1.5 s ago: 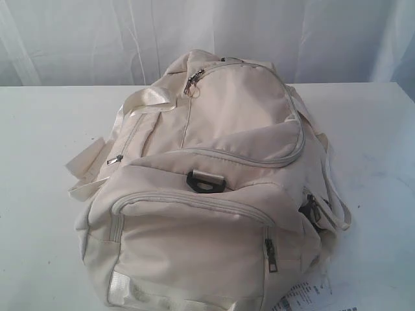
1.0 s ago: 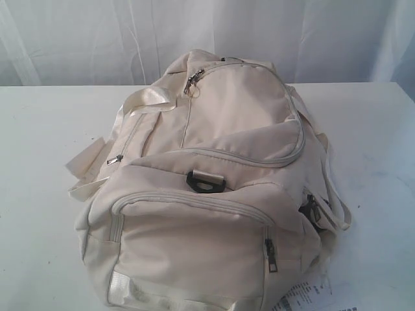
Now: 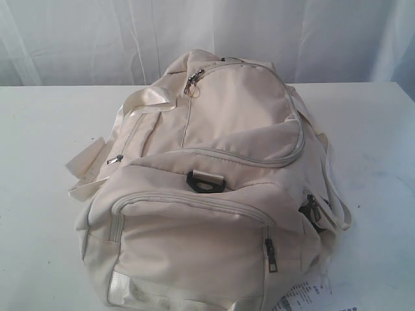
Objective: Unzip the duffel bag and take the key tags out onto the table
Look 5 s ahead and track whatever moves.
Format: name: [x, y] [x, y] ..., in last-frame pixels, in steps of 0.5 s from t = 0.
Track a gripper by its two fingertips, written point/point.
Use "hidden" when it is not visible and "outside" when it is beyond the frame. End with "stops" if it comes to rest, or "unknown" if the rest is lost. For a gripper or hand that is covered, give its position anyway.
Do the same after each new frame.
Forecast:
cream duffel bag: [207, 188] [207, 188] [207, 188] [207, 188] [207, 188] [207, 188] [201, 188] [175, 193] [151, 198] stops
robot's left gripper: outside outside outside outside [143, 198]/[144, 201] [183, 176]/[193, 220] [185, 213]/[186, 221] [51, 208]/[50, 217] [6, 207]/[6, 216] [39, 187]/[54, 236] [48, 189]/[69, 234]
robot's right gripper: outside outside outside [370, 145]/[370, 145] [357, 148]/[357, 148] [353, 142]/[353, 142] [345, 142]/[345, 142] [345, 142]/[345, 142] [337, 145]/[337, 145] [314, 93]/[314, 93] [199, 67]/[202, 60]

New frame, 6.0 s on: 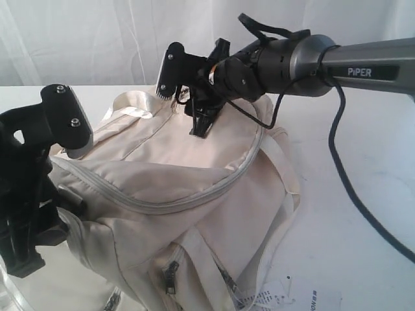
cream duffel bag: [149, 201] [160, 202] [170, 203] [181, 204] stops
robot's left gripper: [50, 195]/[71, 237] [58, 226]/[61, 235] [55, 204]/[58, 213] [37, 175]/[41, 183] [16, 173]/[48, 208] [18, 194]/[49, 231] [20, 193]/[51, 229] stops
robot's right gripper: [189, 111]/[197, 83] [208, 112]/[224, 88] [252, 110]/[254, 108] [295, 128]/[298, 126] [285, 109]/[308, 88] [242, 134]/[246, 105] [243, 115]/[243, 112] [250, 73]/[250, 73] [237, 128]/[237, 127] [244, 150]/[240, 123] [237, 129]/[237, 129]

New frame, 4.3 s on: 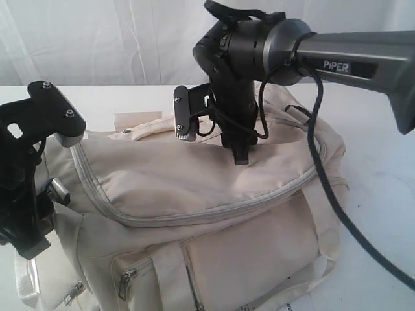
robot's right gripper: [240, 149]/[237, 121] [238, 137]/[238, 132] [237, 111]/[237, 110] [252, 97]/[252, 96] [269, 106]/[269, 105] [276, 81]/[276, 80] [280, 79]/[281, 78] [301, 99]/[301, 99] [276, 108]/[277, 106] [243, 154]/[251, 120] [250, 143]/[259, 116]

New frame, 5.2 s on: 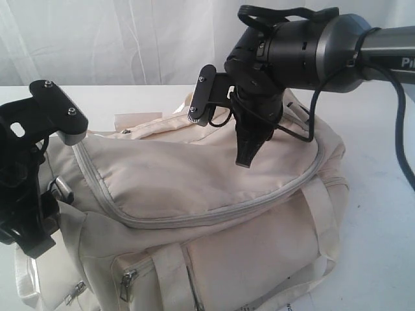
robot's right gripper: [253, 136]/[258, 122] [276, 129]/[276, 129] [268, 112]/[269, 111] [226, 130]/[266, 118] [237, 132]/[269, 122] [278, 134]/[278, 134] [288, 116]/[288, 116] [225, 131]/[263, 121] [238, 145]/[276, 132] [242, 159]/[275, 149] [252, 162]/[271, 158]

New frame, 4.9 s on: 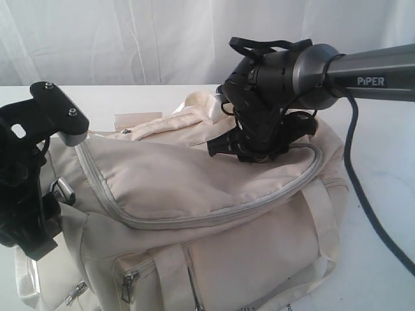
robot's right gripper: [251, 162]/[271, 158] [263, 161]/[283, 155] [275, 128]/[297, 120] [297, 126]/[320, 116] [301, 127]/[324, 115] [303, 116]/[327, 104] [305, 125]/[329, 112] [318, 137]/[342, 123] [341, 154]/[366, 140] [362, 170]/[390, 157] [342, 182]/[369, 172]

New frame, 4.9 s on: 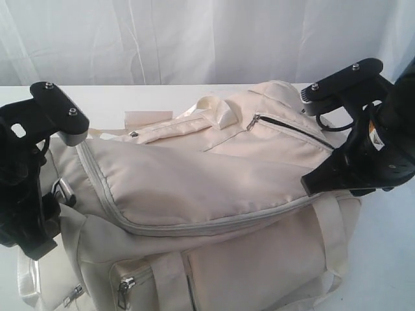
cream duffel bag: [191, 207] [189, 207] [189, 207] [189, 207] [189, 207] [188, 206] [187, 205] [186, 205] [185, 206] [181, 207] [176, 208]
robot's left gripper: [29, 197]/[61, 232] [43, 136]/[80, 167] [135, 94]/[137, 95] [220, 76]/[222, 84] [264, 82]/[275, 118] [268, 89]/[272, 94] [257, 87]/[261, 91] [255, 87]/[259, 91] [252, 89]/[257, 94] [234, 86]/[238, 89] [233, 88]/[238, 91]
robot's right gripper: [344, 183]/[372, 172] [327, 170]/[353, 160] [326, 169]/[352, 159] [323, 171]/[350, 163] [317, 165]/[344, 158] [320, 161]/[347, 153] [308, 181]/[335, 175] [312, 188]/[339, 184] [284, 214]/[309, 209] [254, 227]/[277, 221] [222, 269]/[243, 260]

